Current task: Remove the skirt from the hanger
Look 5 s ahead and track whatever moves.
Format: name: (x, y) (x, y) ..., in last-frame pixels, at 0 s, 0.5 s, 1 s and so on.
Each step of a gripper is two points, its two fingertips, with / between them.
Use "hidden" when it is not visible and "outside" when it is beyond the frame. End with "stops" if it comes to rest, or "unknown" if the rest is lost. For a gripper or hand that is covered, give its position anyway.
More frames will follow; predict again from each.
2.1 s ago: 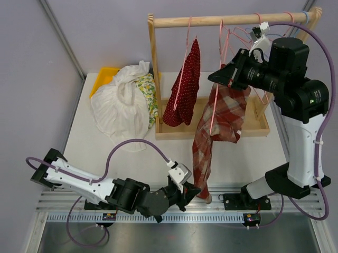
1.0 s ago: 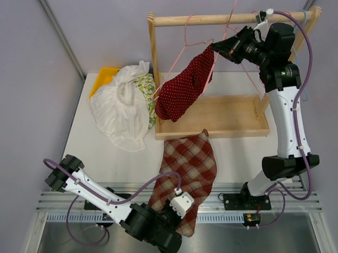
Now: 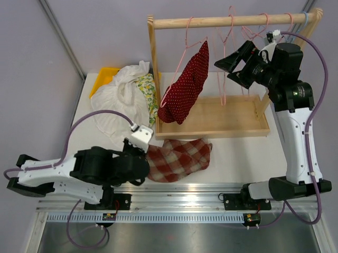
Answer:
red plaid skirt: (177, 160) (148, 144) (115, 93) (130, 103) (126, 102) stops
red polka-dot skirt: (185, 87) (184, 87) (184, 88) (185, 88) (184, 85) (186, 86) (187, 87) (187, 86) (192, 82) (198, 88) (197, 97)
pink wire hanger: (184, 61) (185, 63) (186, 63) (190, 63) (190, 63) (192, 63) (192, 63) (192, 61) (198, 57) (208, 61) (209, 63)
robot's left gripper: (145, 149)/(146, 149) (122, 106)/(122, 106) (109, 34)/(109, 34) (133, 76)/(133, 76) (112, 78)/(130, 75) (107, 80)/(130, 78) (101, 107)/(124, 105) (105, 114)/(127, 113) (147, 107)/(167, 113) (188, 109)/(201, 120) (207, 122)/(207, 122)
robot's right gripper: (216, 64)/(229, 75) (231, 67)/(244, 75) (223, 81)/(236, 89) (222, 83)/(234, 86) (221, 74)/(230, 74) (190, 64)/(204, 65) (185, 69)/(200, 71) (189, 71)/(189, 71) (194, 65)/(194, 65) (204, 71)/(204, 71) (204, 75)/(204, 75)

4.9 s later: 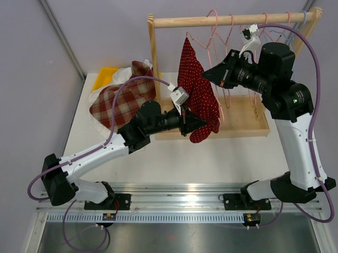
red polka-dot skirt: (198, 92) (192, 133) (189, 163) (172, 170) (139, 127) (119, 84) (117, 92) stops
pink wire hanger: (208, 63) (212, 59) (208, 53) (202, 55) (203, 64) (201, 62) (202, 63) (202, 62) (200, 63) stops
robot's left gripper: (207, 122)/(207, 122) (199, 156)/(199, 156) (180, 202)/(180, 202) (170, 161)/(170, 161) (126, 87)/(126, 87) (110, 35)/(110, 35) (133, 81)/(137, 80) (117, 71)/(135, 68) (91, 123)/(113, 121) (91, 139)/(111, 137) (93, 139)/(113, 137)
robot's right gripper: (204, 75)/(204, 75) (207, 68)/(207, 68) (203, 61)/(203, 61) (196, 61)/(196, 61) (195, 74)/(206, 77) (204, 95)/(220, 98) (207, 102)/(222, 104) (214, 104)/(230, 107) (223, 126)/(239, 128) (240, 136)/(256, 140) (237, 136)/(254, 139)

